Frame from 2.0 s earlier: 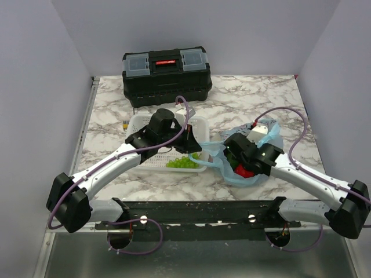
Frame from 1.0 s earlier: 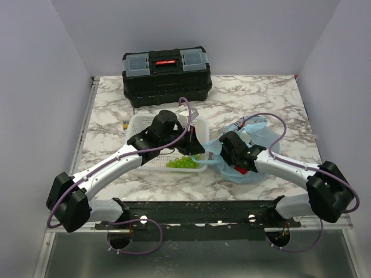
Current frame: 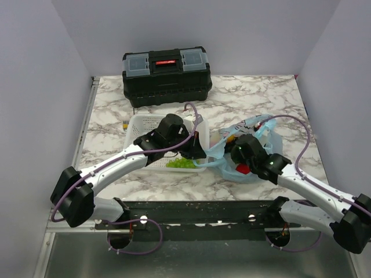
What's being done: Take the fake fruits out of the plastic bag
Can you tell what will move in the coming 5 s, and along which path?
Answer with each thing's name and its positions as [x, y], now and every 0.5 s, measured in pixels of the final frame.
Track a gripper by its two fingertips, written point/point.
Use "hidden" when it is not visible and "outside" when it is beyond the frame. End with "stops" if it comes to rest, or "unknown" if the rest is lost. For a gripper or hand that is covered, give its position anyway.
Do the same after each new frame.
green avocado: [237, 154] [230, 146] [221, 136] [195, 123] [176, 134] hidden [170, 151] stops
robot's left gripper: [206, 155]/[206, 155] [202, 150]/[208, 153] [184, 133]/[197, 143] [132, 104]/[156, 112] [104, 115]/[130, 117] [105, 114]/[131, 115] [106, 114]/[132, 115] [107, 114]/[133, 115] [118, 113]/[143, 116] [133, 112]/[158, 120] [184, 135]/[200, 146]
robot's right gripper: [235, 150]/[246, 154] [233, 143]/[244, 144] [220, 138]/[229, 136] [190, 122]/[199, 120] [168, 132]/[178, 129] [165, 148]/[175, 144] [164, 151]/[178, 146] [175, 130]/[192, 124] [210, 151]/[224, 148] [227, 155]/[240, 156] [236, 155]/[248, 158]

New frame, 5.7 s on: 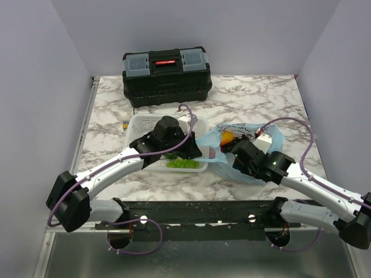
light blue plastic bag: [243, 152] [242, 152] [242, 151] [243, 151] [242, 157] [241, 162] [243, 158] [245, 153] stops
round red fruit: hidden hidden [238, 158] hidden hidden hidden [235, 156] [237, 151] [236, 150] [234, 147] [232, 147]
robot's left gripper: [200, 153]/[202, 153] [202, 156]/[204, 156] [203, 148]/[205, 149] [200, 138]/[201, 138] [194, 151]/[194, 151] [193, 153]/[193, 153] [203, 146]/[203, 146] [201, 144]/[201, 144] [200, 152]/[200, 152] [201, 153]/[201, 153] [200, 156]/[200, 156]
robot's right gripper: [235, 163]/[249, 167] [225, 127]/[243, 129] [220, 151]/[237, 151] [212, 172]/[223, 171] [212, 156]/[219, 157] [220, 180]/[228, 181] [233, 158]/[242, 162] [224, 152]/[237, 155] [237, 150]/[246, 155] [230, 146]/[243, 152] [231, 145]/[242, 149]

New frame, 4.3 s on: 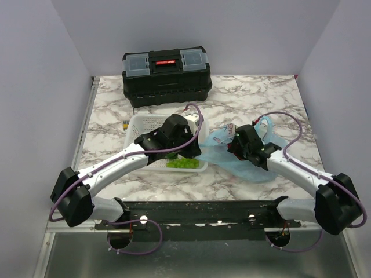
round red fruit: [234, 147] [234, 147] [230, 149] [225, 141] [212, 122] [197, 119] [196, 133] [194, 138] [193, 140] hidden hidden
robot's left gripper: [201, 153]/[201, 153] [200, 155]/[200, 155] [201, 154]/[201, 154] [200, 155]/[200, 155] [201, 159]/[201, 159] [200, 161]/[200, 161] [200, 161]/[200, 161] [201, 160]/[201, 160] [203, 152]/[203, 152] [202, 151]/[202, 151] [207, 150]/[207, 150]
robot's right gripper: [231, 147]/[244, 153] [231, 146]/[243, 151] [227, 150]/[238, 153] [224, 146]/[233, 147] [211, 121]/[220, 123] [192, 121]/[201, 123] [187, 129]/[200, 130] [203, 118]/[218, 119] [219, 149]/[227, 148] [228, 152]/[231, 153] [227, 148]/[232, 150]

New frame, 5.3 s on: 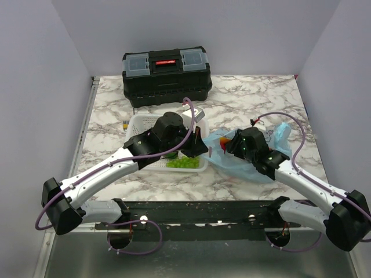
light blue plastic bag: [248, 153] [246, 153] [243, 152] [240, 152] [238, 151] stops
red apple: [228, 146] [225, 148] [223, 149] [222, 149] [224, 146] [226, 143] [218, 133] [204, 122] [188, 119] [178, 128] [177, 129]
robot's left gripper: [208, 149]/[208, 149] [210, 152]/[210, 152] [214, 152]/[214, 152] [211, 156]/[211, 156] [206, 154]/[206, 154] [204, 158]/[204, 158] [202, 161]/[202, 161] [203, 163]/[204, 163] stops
robot's right gripper: [227, 145]/[234, 147] [216, 147]/[228, 149] [206, 150]/[220, 151] [208, 147]/[220, 148] [220, 146]/[232, 147] [225, 140]/[237, 142] [218, 134]/[228, 135] [201, 121]/[210, 122] [184, 120]/[194, 121] [174, 127]/[185, 128] [172, 130]/[185, 130]

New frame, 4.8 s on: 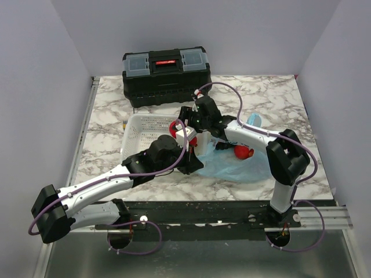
red apple: [177, 129] [177, 129] [154, 134] [144, 139] stops
robot's left gripper: [204, 165]/[204, 165] [203, 165]/[204, 165] [203, 165]/[203, 165] [204, 162]/[204, 162] [206, 157]/[206, 157] [206, 159]/[206, 159] [205, 164]/[205, 164] stops
robot's right gripper: [173, 129]/[184, 130] [172, 129]/[186, 129] [176, 125]/[190, 125] [207, 125]/[221, 124] [217, 151]/[225, 150] [225, 154]/[233, 156] [220, 148]/[228, 150] [221, 140]/[231, 145] [221, 140]/[232, 145] [224, 143]/[230, 146] [227, 143]/[228, 143]

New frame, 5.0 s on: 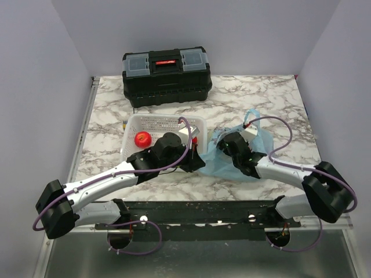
dark grape bunch: [225, 145] [226, 145] [225, 146] [225, 141] [225, 129] [206, 120] [183, 117] [175, 126] [174, 132] [174, 137] [174, 137]
robot's right gripper: [227, 143]/[228, 143] [227, 146]/[228, 146] [228, 148]/[229, 148] [229, 140]/[229, 140] [231, 130]/[231, 130] [207, 117]/[207, 117] [190, 114]/[190, 114] [178, 126]/[178, 126] [173, 131]/[179, 132] [179, 124]/[187, 125] [211, 127]/[222, 128]

